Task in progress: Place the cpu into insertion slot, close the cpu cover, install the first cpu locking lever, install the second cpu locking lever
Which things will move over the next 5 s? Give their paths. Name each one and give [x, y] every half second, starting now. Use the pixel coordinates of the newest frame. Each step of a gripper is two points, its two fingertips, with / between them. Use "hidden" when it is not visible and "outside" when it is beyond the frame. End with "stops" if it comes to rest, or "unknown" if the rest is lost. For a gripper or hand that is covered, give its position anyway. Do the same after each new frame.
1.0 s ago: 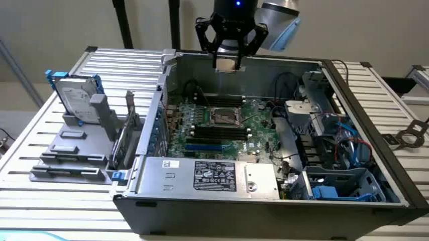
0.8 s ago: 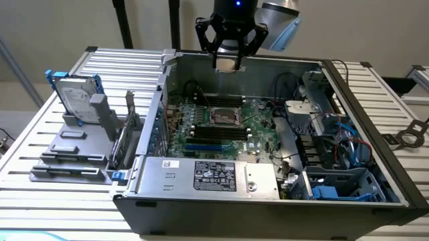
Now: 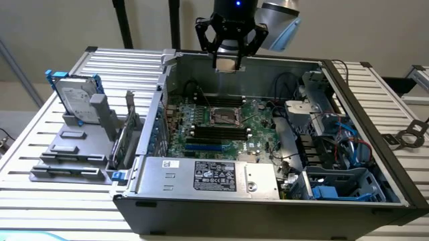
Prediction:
square silver CPU: [226, 65] [228, 66] [230, 67] [232, 68] [234, 69] [235, 70] stops
gripper: [234, 70]/[215, 68] [236, 70]/[217, 69] [240, 71]/[221, 70] [242, 73]/[224, 71] [243, 74]/[225, 72] [243, 75]/[225, 72] [244, 76]/[226, 73] [244, 78]/[226, 73] stops

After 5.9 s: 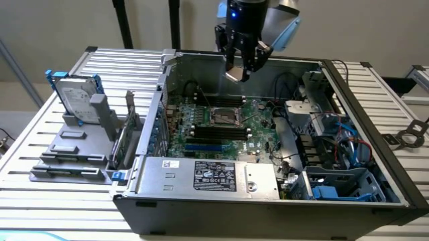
gripper: [243, 82]/[230, 74] [243, 82]/[230, 74] [243, 83]/[231, 74] [242, 84]/[232, 74] [242, 85]/[233, 74] [241, 85]/[234, 75] [241, 86]/[235, 75] [240, 87]/[236, 76] [239, 88]/[237, 77] [238, 89]/[237, 78] [238, 91]/[237, 80]

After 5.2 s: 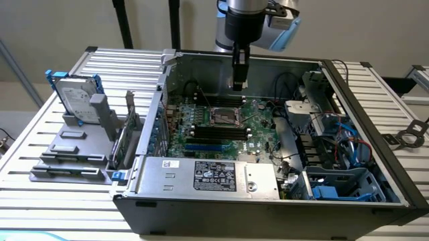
square silver CPU: [238, 83] [236, 85] [235, 88] [234, 92] [232, 95] [231, 98] [229, 101] [227, 104] [227, 105] stops
gripper: [237, 91]/[237, 81] [235, 93]/[235, 82] [235, 96]/[234, 85] [234, 100]/[234, 89] [233, 103]/[232, 92] [231, 106]/[230, 95] [228, 108]/[228, 97] [228, 111]/[227, 100] [227, 113]/[227, 102] [227, 115]/[226, 104] [227, 117]/[226, 106]

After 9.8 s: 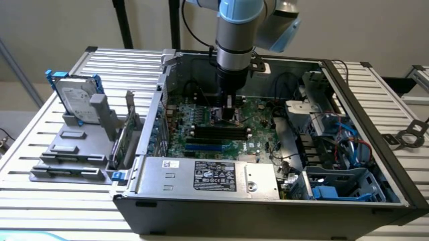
gripper: [226, 125]/[226, 114] [226, 125]/[225, 114] [226, 125]/[225, 114] [225, 125]/[225, 114] [225, 125]/[225, 114] [225, 126]/[225, 114] [225, 126]/[225, 113] [226, 123]/[226, 110] [226, 119]/[226, 107] [223, 116]/[223, 110] [216, 112]/[216, 110]

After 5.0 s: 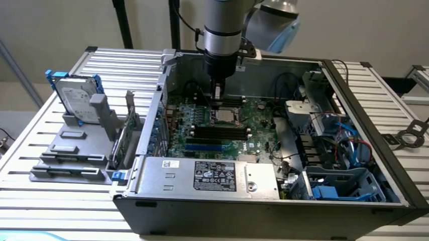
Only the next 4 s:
gripper: [216, 112]/[216, 110] [211, 109]/[211, 109] [211, 109]/[211, 109] [211, 109]/[211, 109] [211, 109]/[211, 109] [218, 109]/[218, 109] [226, 106]/[226, 106] [234, 101]/[234, 101] [243, 99]/[243, 99]

